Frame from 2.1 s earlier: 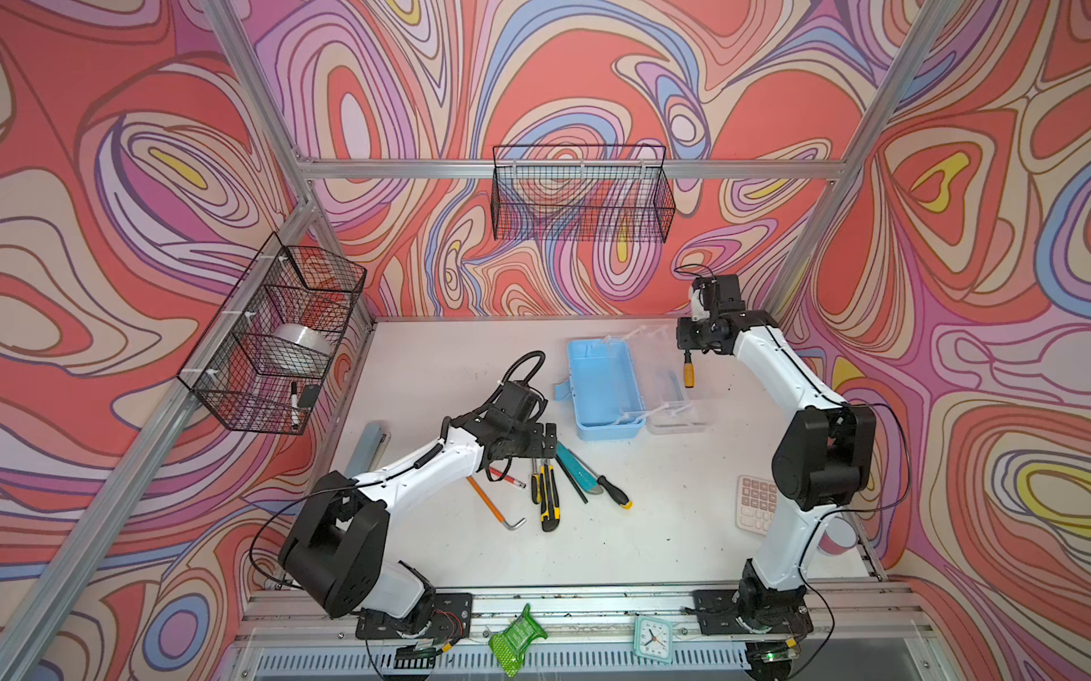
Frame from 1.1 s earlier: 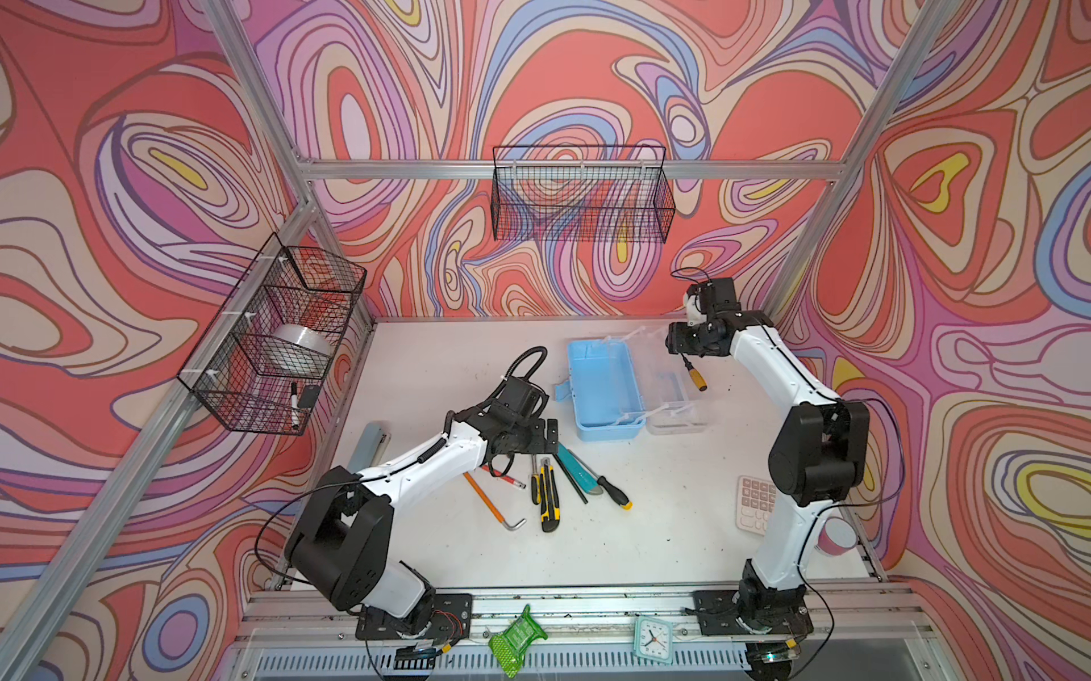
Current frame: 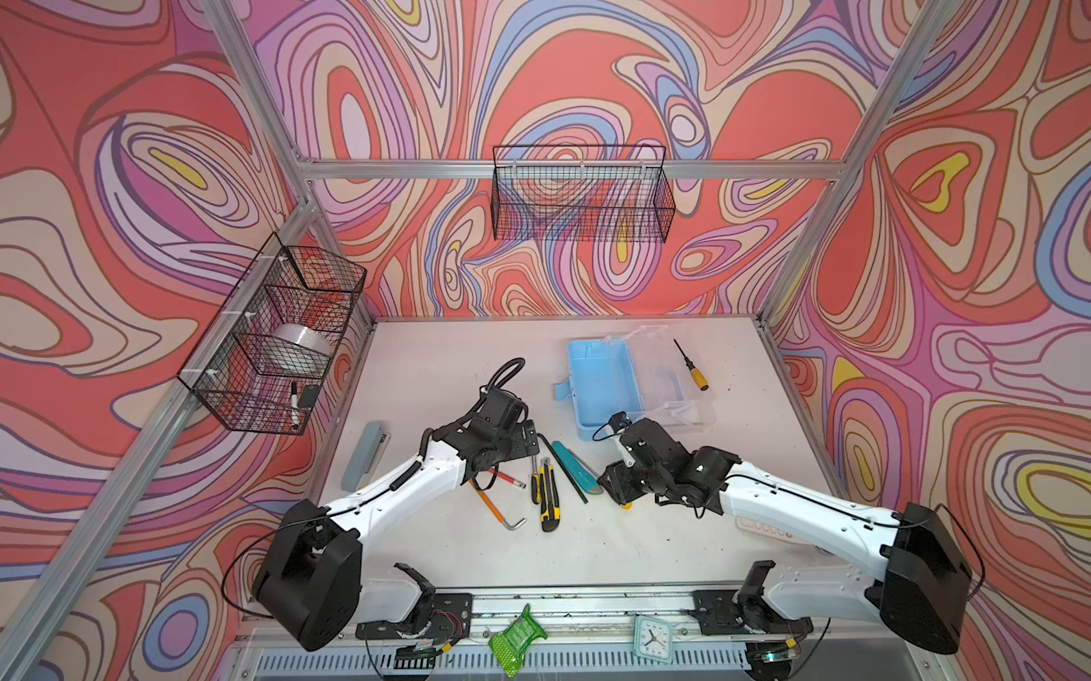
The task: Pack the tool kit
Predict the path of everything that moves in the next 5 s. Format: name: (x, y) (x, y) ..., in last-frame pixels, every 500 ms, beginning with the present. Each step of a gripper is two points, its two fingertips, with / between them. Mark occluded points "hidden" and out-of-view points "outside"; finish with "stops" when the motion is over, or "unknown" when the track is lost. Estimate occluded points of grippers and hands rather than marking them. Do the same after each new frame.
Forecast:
black and yellow screwdriver: (607, 485) (607, 485) (607, 485) (611, 484) (629, 483) (647, 486) (651, 487) (648, 489) (643, 490) stops
robot's left gripper: (489, 446)/(531, 437) (482, 457)/(523, 444) (479, 460)/(521, 447) (479, 459)/(521, 446) (479, 459)/(521, 446) (480, 459)/(521, 446) (479, 460)/(521, 448) (479, 462)/(521, 450) stops
robot's right gripper: (604, 478)/(623, 469) (602, 492)/(616, 486) (602, 490)/(610, 486) (608, 487)/(615, 484) (614, 463)/(622, 460) (645, 438)/(645, 438) (642, 470)/(652, 468) (644, 488)/(659, 487) (639, 501)/(651, 499) (631, 497)/(636, 496) (633, 489)/(638, 489)

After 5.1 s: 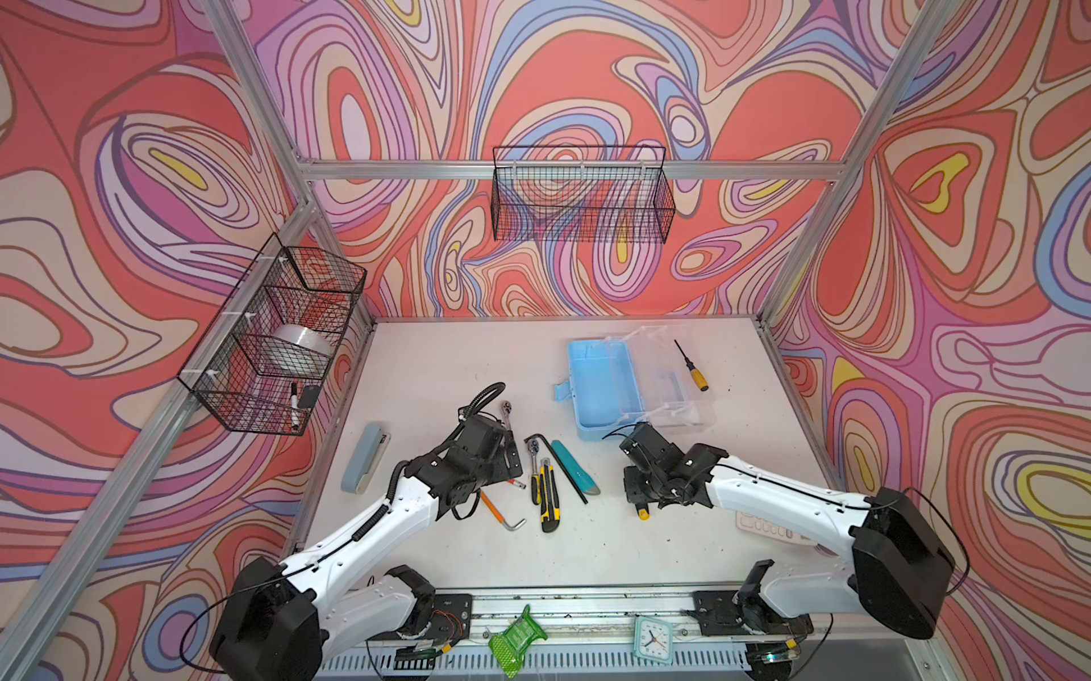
black and yellow screwdriver: (636, 485) (617, 480) (643, 427) (674, 389) (687, 364) stops
robot's left gripper: (472, 466)/(514, 455) (472, 466)/(514, 455) (472, 467)/(514, 456) (473, 464)/(516, 454) (476, 461)/(518, 451) (478, 458)/(520, 449) (477, 458)/(520, 449) (482, 460)/(515, 452) (482, 441)/(505, 436) (499, 426)/(514, 423) (508, 425)/(515, 423)
robot's right gripper: (632, 486)/(638, 486) (610, 483)/(615, 482) (636, 429)/(641, 429) (681, 381)/(685, 381) (683, 364)/(687, 364) (680, 368)/(687, 367) (675, 364)/(698, 362) (667, 371)/(692, 373) (649, 389)/(673, 391) (657, 388)/(683, 390) (660, 391)/(687, 392)

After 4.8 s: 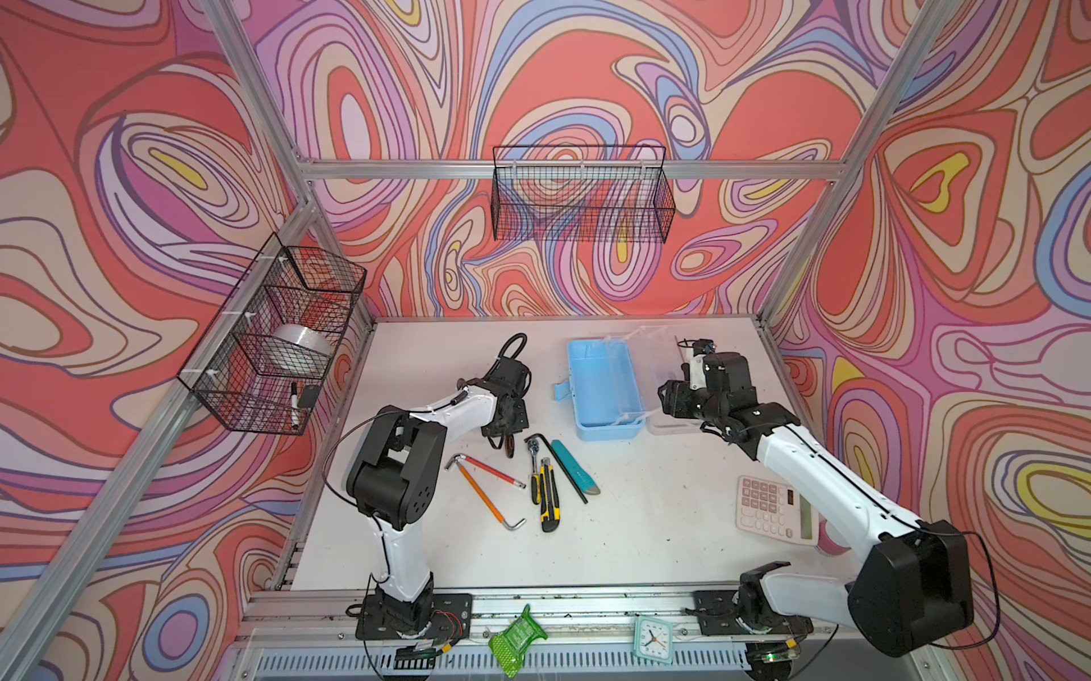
red-handled ratchet: (508, 429) (512, 428) (513, 427) (515, 427) (535, 414) (581, 381) (638, 368) (663, 359) (661, 368) stops
robot's left gripper: (505, 427)/(515, 425) (510, 425)/(516, 423) (510, 423)/(516, 421) (514, 421)/(515, 420) (521, 415)/(523, 414) (565, 370)/(567, 370) (642, 363)/(643, 362) (667, 352)/(668, 351) (663, 362)/(668, 358) (656, 364)/(671, 352) (630, 365)/(655, 348)
robot's right gripper: (659, 391)/(686, 392) (660, 394)/(687, 394) (662, 395)/(690, 395) (666, 398)/(696, 399) (684, 391)/(714, 394) (700, 386)/(730, 394) (711, 388)/(739, 400) (709, 393)/(737, 405) (712, 391)/(740, 404) (711, 393)/(739, 405) (696, 391)/(719, 401)

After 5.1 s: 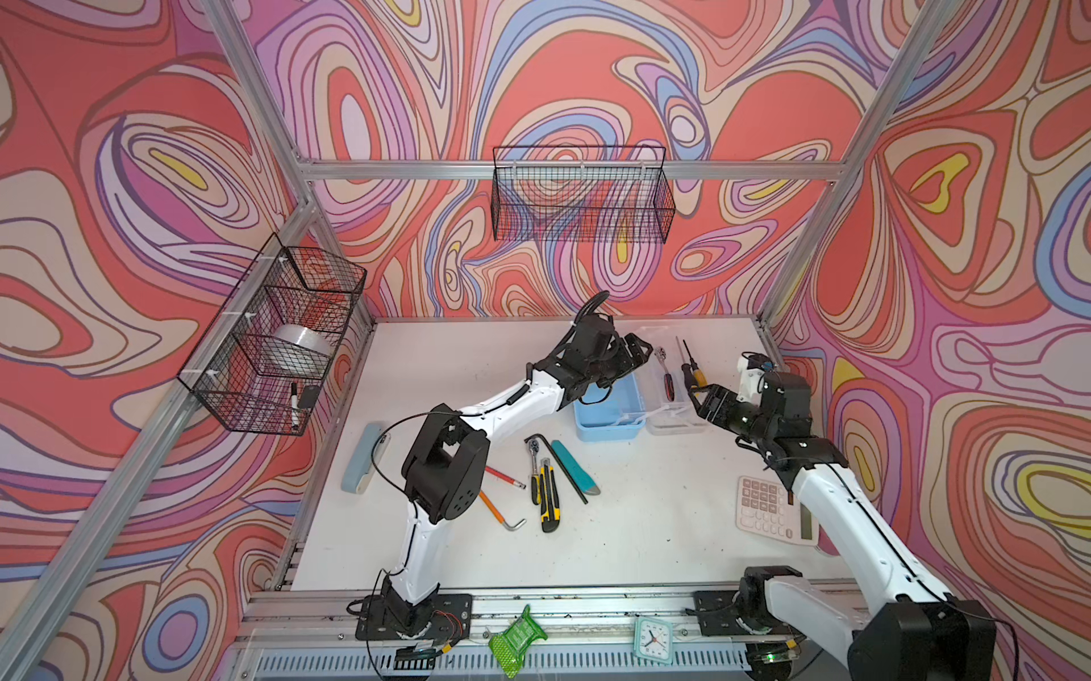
black-handled adjustable wrench: (534, 472) (534, 472) (534, 472) (534, 472) (534, 472) (530, 472) (530, 470) (534, 451) (569, 410) (639, 374) (660, 373)
robot's left gripper: (625, 365)/(651, 348) (564, 386)/(594, 364) (492, 418)/(520, 390) (440, 457)/(467, 424) (434, 479)/(461, 445) (431, 486)/(461, 452) (425, 490)/(456, 457) (425, 489)/(457, 456) (428, 487)/(460, 455) stops
robot's right gripper: (690, 391)/(713, 401) (630, 407)/(651, 414) (544, 432)/(564, 432) (523, 461)/(539, 458) (523, 465)/(535, 462) (520, 460)/(526, 459) (521, 459)/(522, 459) (526, 446)/(527, 446) (565, 392)/(567, 391) (637, 360)/(638, 360) (657, 362)/(658, 362)

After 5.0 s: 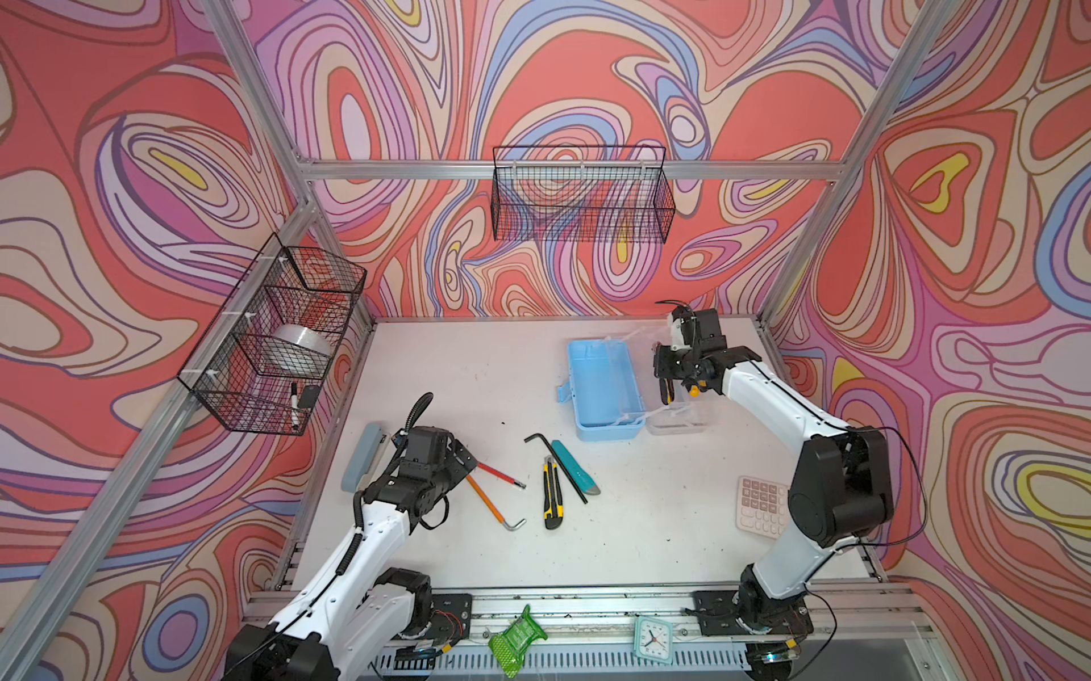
robot's right gripper: (657, 361)/(658, 361) (656, 360)/(657, 360) (651, 351)/(671, 352) (651, 351)/(674, 354) (611, 393)/(633, 392) (591, 443)/(609, 437) (572, 469)/(589, 460) (569, 470)/(584, 461) stops

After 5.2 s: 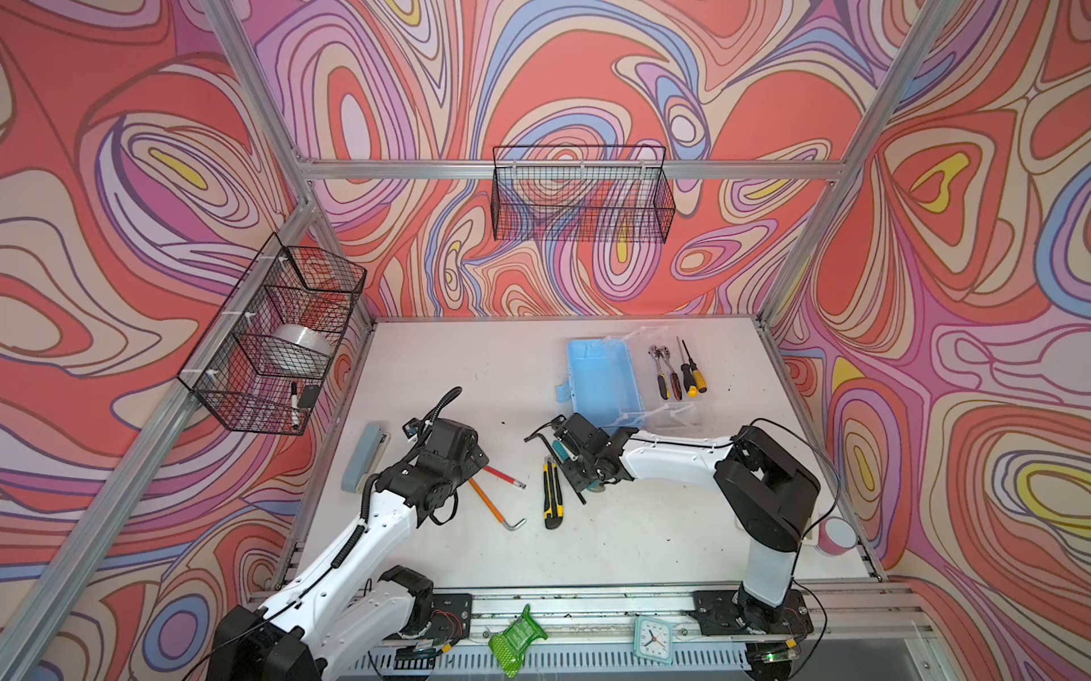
teal utility knife: (576, 466) (581, 465) (583, 448) (605, 419) (631, 384) (636, 377) stops
robot's left gripper: (437, 479)/(473, 451) (437, 478)/(475, 451) (442, 477)/(481, 452) (456, 470)/(499, 452) (498, 462)/(543, 457) (524, 476)/(568, 479) (534, 489)/(570, 491) (545, 493)/(568, 495) (544, 492)/(567, 492) stops
robot's right gripper: (573, 471)/(581, 465) (575, 470)/(583, 465) (577, 453)/(586, 448) (598, 421)/(607, 419) (626, 384)/(635, 384) (631, 370)/(640, 370) (630, 369)/(645, 369) (628, 362)/(644, 363) (636, 359)/(652, 359) (648, 369)/(668, 370) (659, 373)/(679, 374)

